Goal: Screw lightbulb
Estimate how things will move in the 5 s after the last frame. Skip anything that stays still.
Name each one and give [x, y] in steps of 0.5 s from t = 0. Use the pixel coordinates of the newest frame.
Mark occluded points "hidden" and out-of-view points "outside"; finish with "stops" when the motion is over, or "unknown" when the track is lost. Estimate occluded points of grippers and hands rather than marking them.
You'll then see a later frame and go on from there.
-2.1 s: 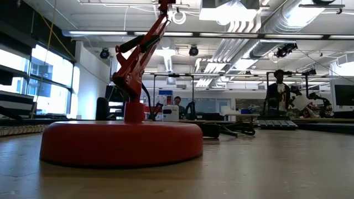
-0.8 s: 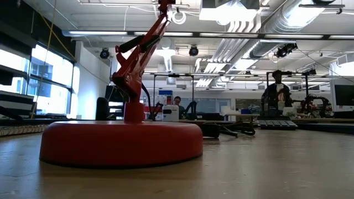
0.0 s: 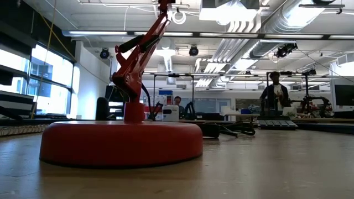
red desk lamp: [126, 113] [126, 113] [126, 113] [126, 113] [126, 113] [123, 114] [122, 116] [127, 117] [131, 118] [134, 119] [137, 120]

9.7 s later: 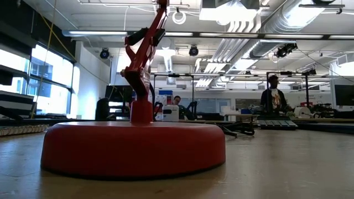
red desk lamp: [136, 120] [135, 120] [132, 121] [127, 122] stops

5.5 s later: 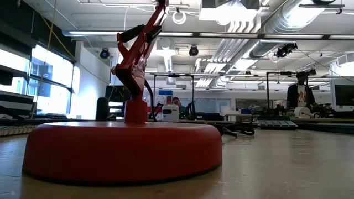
red desk lamp: [127, 122] [130, 122] [133, 122] stops

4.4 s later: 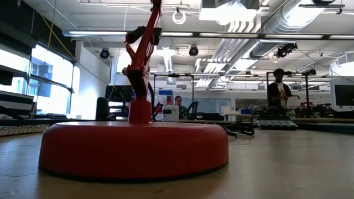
red desk lamp: [136, 121] [136, 121] [137, 121] [137, 121] [136, 121] [136, 120] [136, 120] [137, 121] [141, 122] [147, 124] [150, 125]

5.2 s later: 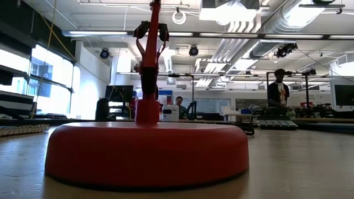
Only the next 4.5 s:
red desk lamp: [148, 125] [123, 113] [126, 109] [128, 104] stops

